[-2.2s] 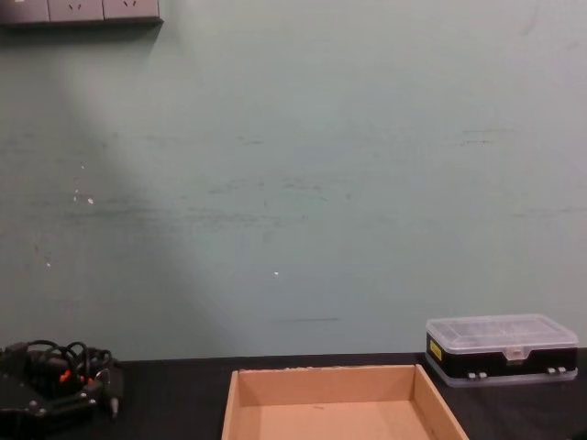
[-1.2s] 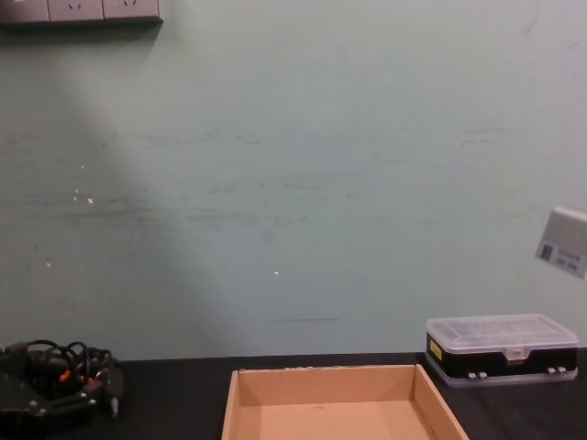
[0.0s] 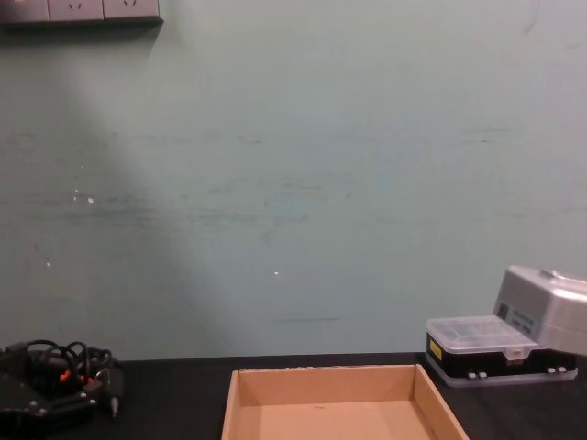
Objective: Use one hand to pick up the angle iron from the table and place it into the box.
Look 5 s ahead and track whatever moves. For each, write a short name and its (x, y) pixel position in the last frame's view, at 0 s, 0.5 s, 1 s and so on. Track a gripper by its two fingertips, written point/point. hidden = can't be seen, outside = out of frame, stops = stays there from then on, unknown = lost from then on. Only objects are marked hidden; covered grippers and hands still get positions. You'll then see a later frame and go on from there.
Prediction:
silver angle iron: hidden hidden hidden hidden (451, 382) (414, 356) (374, 383) (363, 391) (368, 414) stops
robot's right gripper: outside outside outside outside (468, 403)/(459, 365) (421, 374)/(427, 343) (381, 400)/(389, 371) (368, 402)/(377, 374) (371, 415)/(382, 379) (363, 409)/(384, 356) (374, 314)/(406, 270)

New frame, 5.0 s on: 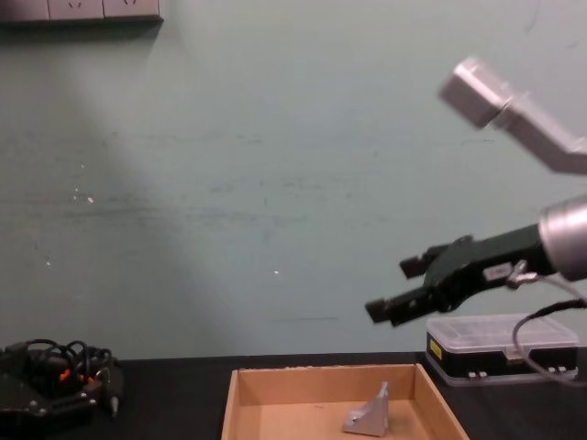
robot's right gripper: (374, 314)/(406, 270) (403, 292)/(436, 246) (417, 386)/(435, 322) outside/(455, 430) outside outside outside outside outside outside outside

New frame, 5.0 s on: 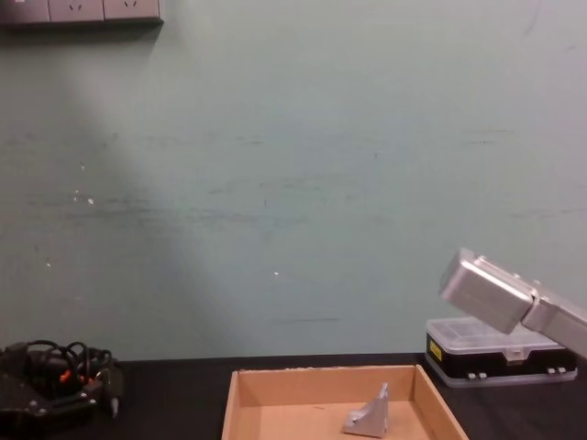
silver angle iron: hidden hidden (382, 395) (386, 407) (399, 424) (409, 438) (409, 438) (409, 438) (409, 438) hidden (409, 438)
robot's right gripper: outside outside/(394, 438) (385, 400)/(398, 377) (384, 426)/(399, 401) outside/(413, 416) outside/(424, 406) (391, 421)/(427, 374) (398, 345)/(440, 308) (401, 386)/(430, 339) outside outside

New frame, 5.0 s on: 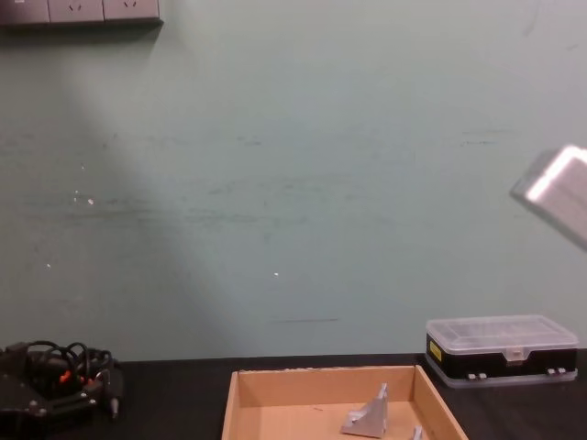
silver angle iron: hidden hidden hidden hidden hidden hidden hidden hidden hidden (321, 379) (306, 422)
robot's right gripper: outside outside outside outside outside outside outside outside (336, 361)/(356, 339) (314, 391)/(335, 367) (297, 437)/(317, 411)

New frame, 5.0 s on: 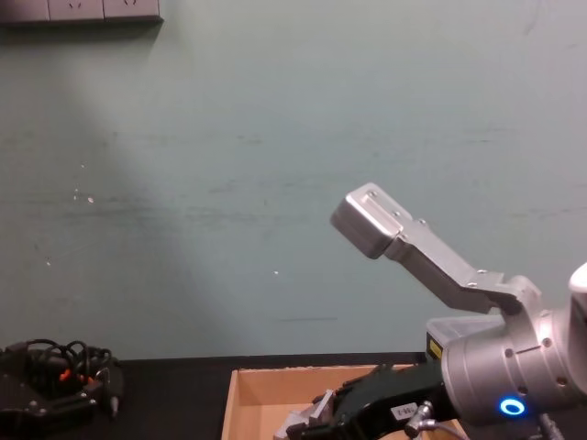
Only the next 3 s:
silver angle iron: (306, 422) (308, 438) stops
robot's right gripper: (297, 437)/(317, 411) outside/(319, 410) (287, 434)/(333, 383) (371, 336)/(428, 302) (494, 363)/(561, 336) (512, 371)/(581, 345) (510, 370)/(579, 344)

